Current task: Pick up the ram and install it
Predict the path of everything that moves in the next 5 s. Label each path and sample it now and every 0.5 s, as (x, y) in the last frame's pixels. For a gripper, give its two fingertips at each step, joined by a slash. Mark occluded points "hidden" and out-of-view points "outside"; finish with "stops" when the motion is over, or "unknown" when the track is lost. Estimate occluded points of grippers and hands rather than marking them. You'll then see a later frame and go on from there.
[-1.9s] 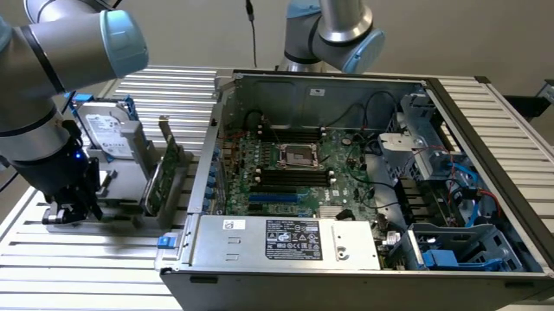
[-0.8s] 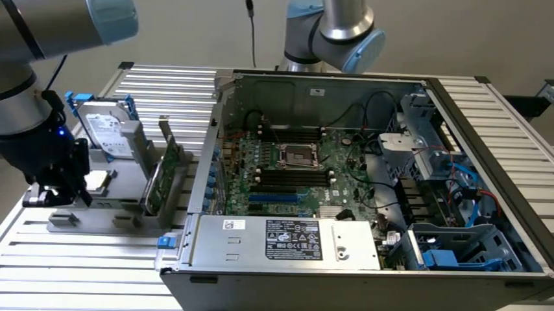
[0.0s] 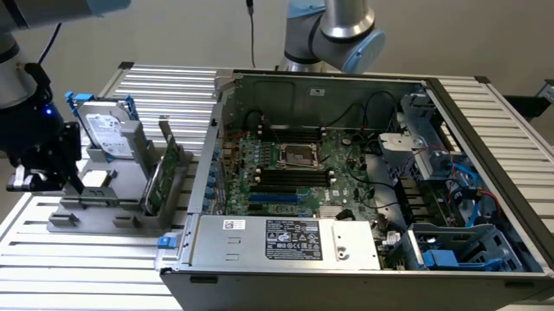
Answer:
green RAM stick: (74, 194) (80, 187) (85, 179) (91, 172) (101, 163) (111, 155) (121, 146) (136, 136) (151, 125) (169, 124) (187, 124)
gripper: (76, 190)/(75, 192) (75, 182)/(74, 184) (84, 176)/(83, 178) (96, 169)/(95, 171) (108, 162)/(107, 164) (120, 152)/(119, 154) (132, 142)/(131, 144) (145, 131)/(144, 132) (161, 123)/(160, 125) (178, 120)/(177, 122) (196, 120)/(195, 121)

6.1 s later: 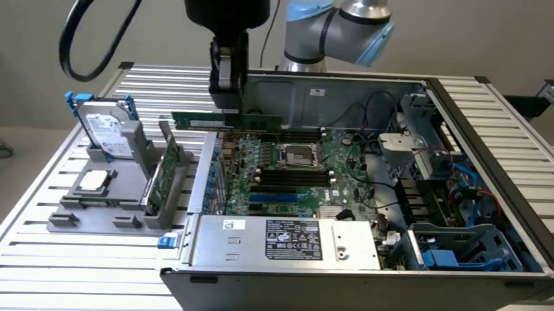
green RAM stick: (227, 122) (244, 122) (260, 122) (277, 123) (283, 123) (290, 123) (296, 123) (302, 123) stops
gripper: (237, 120)/(236, 122) (255, 121)/(255, 123) (272, 122)/(272, 124) (285, 121)/(285, 123) (296, 121)/(297, 122) (304, 120)/(304, 122) (307, 121)/(307, 122) stops

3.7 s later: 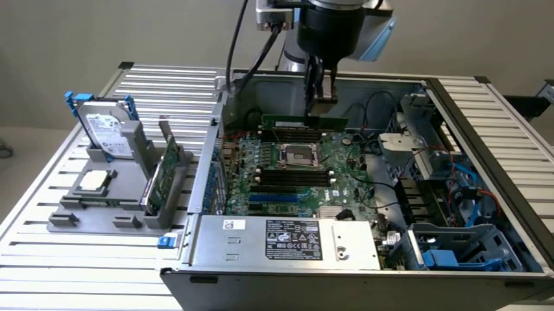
green RAM stick: (305, 124) (304, 124) (304, 124) (304, 124) (304, 124) (303, 128) (302, 131) (301, 135) (300, 139) (299, 143) (299, 146)
gripper: (310, 122)/(310, 123) (309, 123)/(310, 124) (309, 123)/(309, 124) (309, 123)/(309, 124) (309, 123)/(309, 124) (307, 125)/(308, 126) (305, 129)/(306, 130) (305, 133)/(305, 134) (304, 137)/(304, 138) (303, 141)/(304, 142) (303, 144)/(303, 146)

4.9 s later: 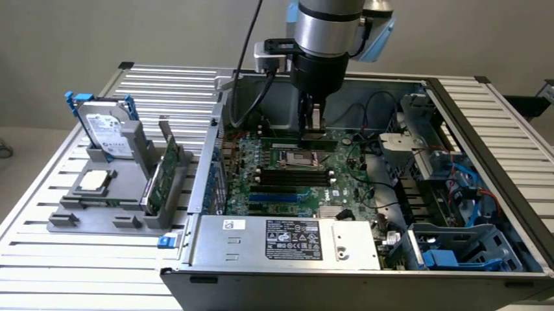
green RAM stick: (299, 145) (298, 149) (298, 153) (297, 156) (297, 160) (296, 163) (296, 166) (296, 168) (296, 169) stops
gripper: (303, 144)/(303, 145) (302, 147)/(302, 149) (303, 151)/(303, 152) (302, 154)/(303, 156) (302, 158)/(302, 159) (301, 161)/(301, 162) (300, 164)/(300, 166) (299, 167)/(299, 169) stops

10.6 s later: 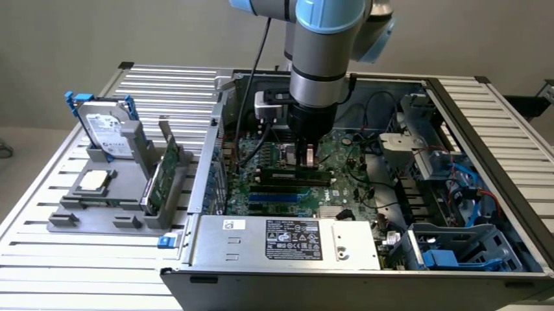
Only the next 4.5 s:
gripper: (300, 174)/(300, 175) (300, 174)/(300, 175) (300, 174)/(300, 175) (300, 174)/(300, 176) (300, 175)/(300, 176) (300, 175)/(300, 177) (299, 172)/(300, 180) (298, 166)/(300, 180) (297, 161)/(299, 175) (296, 161)/(298, 172)

